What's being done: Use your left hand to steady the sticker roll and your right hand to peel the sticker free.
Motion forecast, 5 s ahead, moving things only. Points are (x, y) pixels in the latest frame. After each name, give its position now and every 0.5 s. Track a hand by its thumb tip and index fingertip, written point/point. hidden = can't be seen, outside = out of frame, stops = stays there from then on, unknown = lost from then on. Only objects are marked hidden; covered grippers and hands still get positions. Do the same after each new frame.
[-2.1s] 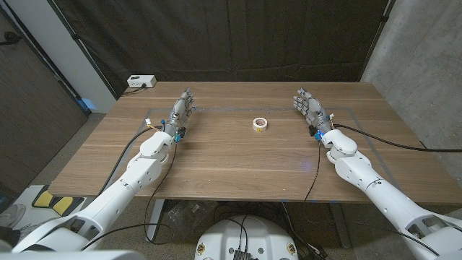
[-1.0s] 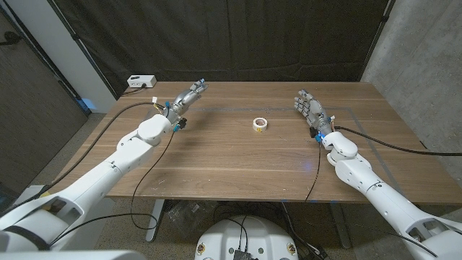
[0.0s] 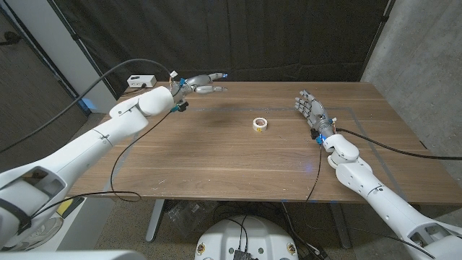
left robot hand: (227, 90)/(227, 75) (231, 94)/(235, 76) (232, 97)/(243, 77) (234, 101)/(251, 82) (235, 104)/(258, 91) (235, 106)/(257, 96) (235, 107)/(256, 100) (237, 111)/(257, 105) (239, 116)/(257, 110) (240, 120)/(258, 115) (241, 121)/(258, 117)

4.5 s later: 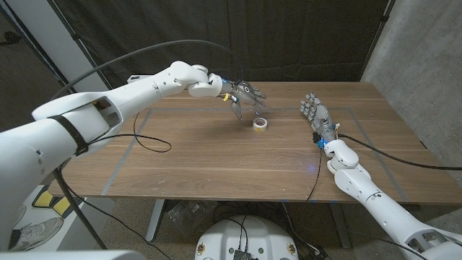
yellow sticker: (259, 129) (259, 129) (259, 129) (259, 129) (259, 129) (257, 129) (256, 129) (255, 129) (252, 129) (254, 126) (258, 119)
left robot hand: (240, 120)/(258, 115) (241, 121)/(258, 117) (243, 123)/(258, 119) (244, 125)/(259, 121) (245, 126)/(260, 122) (245, 125)/(258, 122) (246, 125)/(257, 122) (247, 126)/(255, 123) (246, 127)/(253, 123) (249, 124)/(256, 120) (252, 118)/(258, 114)
human hand on the right: outside outside outside outside outside outside outside outside outside (34, 43)/(47, 60) (45, 48)/(59, 61)

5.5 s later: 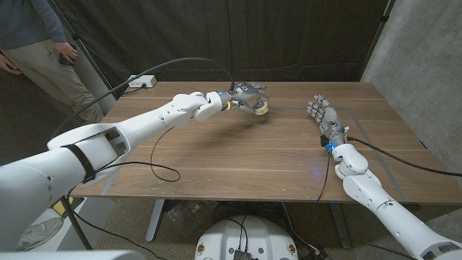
white sticker roll: (261, 108) (262, 103) (262, 99) (263, 98) (267, 97) (273, 95) (278, 94) (281, 94) (284, 93) stops
yellow sticker: (261, 112) (263, 106) (264, 100) (265, 98) (268, 96) (275, 94) (279, 93) (283, 92) (286, 92) stops
left robot hand: (256, 112)/(260, 107) (256, 108)/(260, 102) (257, 104)/(260, 97) (258, 103)/(261, 96) (262, 102)/(265, 95) (268, 100)/(272, 93) (273, 100)/(276, 92) (277, 100)/(280, 91) (279, 99)/(283, 91) (281, 98)/(285, 91) (283, 99)/(286, 92)
right robot hand: (309, 108)/(316, 96) (309, 105)/(315, 94) (309, 101)/(314, 90) (309, 93)/(312, 85) (305, 89)/(310, 81) (302, 88)/(308, 79) (299, 87)/(306, 77) (296, 87)/(303, 77) (294, 87)/(300, 79) (292, 88)/(297, 80) (291, 88)/(294, 83)
human hand on the left: (17, 68)/(21, 74) (17, 64)/(22, 69) (17, 56)/(24, 61) outside outside outside outside outside outside outside outside
human hand on the right: (58, 53)/(73, 63) (49, 45)/(62, 57) (31, 30)/(42, 45) outside outside outside outside outside outside outside outside

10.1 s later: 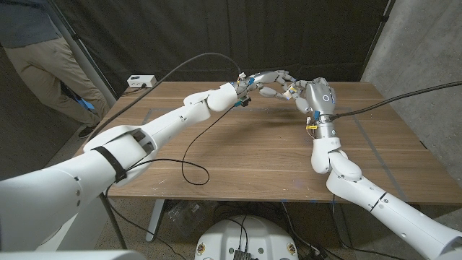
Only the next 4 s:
white sticker roll: (290, 92) (291, 91) (291, 91) (291, 90) (290, 90) (289, 90) (284, 92) (276, 94) (266, 95)
yellow sticker: (292, 90) (293, 90) (293, 90) (294, 89) (295, 88) (301, 86) (305, 84) (305, 82) (305, 79)
left robot hand: (287, 98)/(288, 90) (287, 98)/(288, 89) (287, 97)/(288, 89) (287, 96)/(288, 88) (286, 95)/(287, 88) (284, 97)/(286, 88) (280, 98)/(282, 90) (272, 100)/(274, 92) (262, 100)/(263, 93)
right robot hand: (292, 92)/(293, 85) (293, 91)/(294, 85) (294, 90)/(294, 85) (295, 90)/(295, 85) (296, 89)/(296, 85) (301, 87)/(301, 84) (305, 85)/(305, 82) (308, 84)/(306, 80) (307, 82)/(307, 77)

